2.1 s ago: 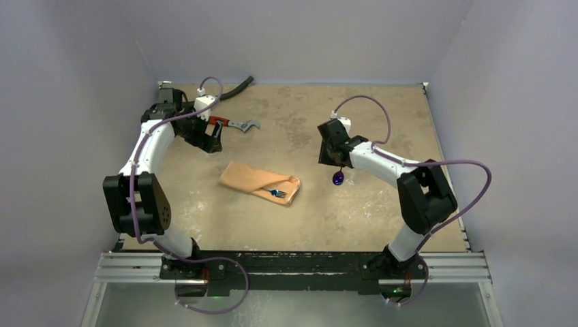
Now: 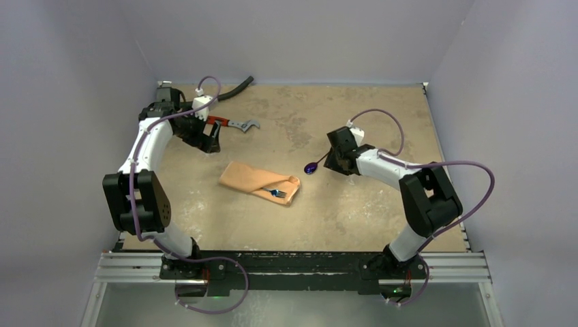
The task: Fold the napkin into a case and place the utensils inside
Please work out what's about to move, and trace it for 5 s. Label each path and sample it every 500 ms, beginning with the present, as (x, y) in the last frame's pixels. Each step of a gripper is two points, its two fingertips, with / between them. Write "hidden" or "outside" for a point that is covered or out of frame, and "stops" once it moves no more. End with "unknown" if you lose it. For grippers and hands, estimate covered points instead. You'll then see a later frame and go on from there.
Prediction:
purple metallic spoon: (322, 158) (322, 158) (322, 158) (330, 158) (332, 157) (335, 157) (338, 156) (336, 158) (333, 155) (330, 155) (308, 156)
left gripper: (209, 153)/(219, 149) (232, 148)/(243, 146) (249, 153)/(261, 151) (306, 183)/(317, 170) (315, 185)/(326, 178) (319, 182)/(329, 175) (320, 175)/(331, 167) (315, 169)/(324, 164) (315, 170)/(325, 164) (311, 168)/(321, 161) (286, 155)/(292, 141)
right gripper: (325, 164)/(343, 174) (326, 141)/(345, 152) (329, 137)/(345, 145) (337, 138)/(345, 145) (342, 145)/(351, 150) (348, 144)/(356, 150) (353, 140)/(360, 148) (348, 146)/(359, 156) (348, 144)/(358, 156) (338, 149)/(344, 155) (310, 150)/(316, 155)

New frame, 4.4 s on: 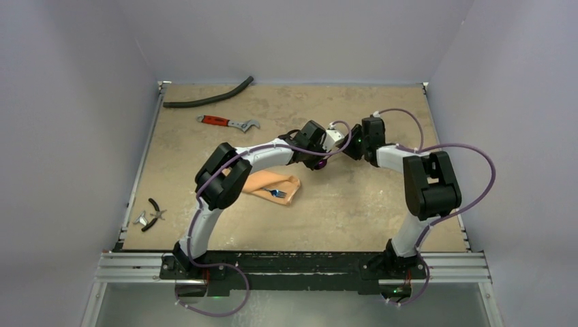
purple metallic spoon: (333, 155) (311, 156) (289, 156) (265, 160) (259, 163) (253, 166) (245, 155) (237, 135) (234, 135) (253, 138) (293, 164)
left gripper: (315, 170)/(325, 164) (290, 157)/(296, 144) (264, 144)/(268, 124) (240, 139)/(243, 110) (239, 147)/(244, 123) (237, 155)/(244, 136) (232, 146)/(236, 132) (224, 126)/(221, 117) (223, 126)/(220, 117) (232, 141)/(228, 123) (231, 173)/(238, 156)
right gripper: (342, 149)/(349, 155) (314, 150)/(320, 155) (287, 151)/(291, 155) (257, 156)/(261, 159) (250, 161)/(254, 163) (244, 165)/(248, 167) (252, 162)/(256, 166) (268, 154)/(273, 162) (264, 151)/(267, 157) (279, 151)/(281, 156) (316, 173)/(318, 178)

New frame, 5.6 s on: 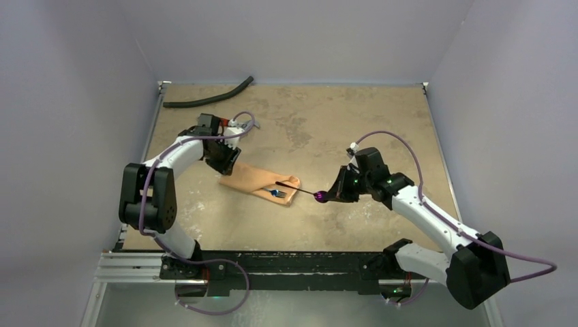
purple metallic spoon: (303, 191) (298, 190) (299, 199) (295, 191) (283, 188) (272, 184) (265, 183) stops
left gripper: (224, 175)/(231, 173) (224, 177)/(230, 175) (224, 177)/(229, 176) (224, 177)/(229, 176) (224, 178)/(229, 176) (224, 178)/(229, 176) (223, 178)/(228, 177) (223, 178)/(228, 177) (219, 168)/(228, 170) (219, 165)/(226, 140) (222, 186)/(222, 163)
right gripper: (325, 194)/(327, 199) (322, 193)/(324, 198) (322, 200)/(324, 205) (316, 193)/(319, 199) (303, 190)/(307, 195) (292, 186)/(295, 190) (286, 183)/(290, 189) (278, 182)/(283, 188) (287, 168)/(302, 172) (346, 169)/(360, 175) (373, 163)/(409, 183)

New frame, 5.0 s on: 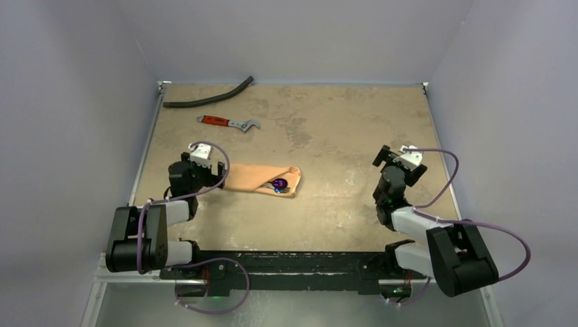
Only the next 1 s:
left gripper: (222, 187)/(222, 164) (217, 178)/(222, 159) (181, 149)/(220, 153)
right gripper: (375, 163)/(412, 183) (372, 151)/(409, 172) (369, 155)/(411, 164)

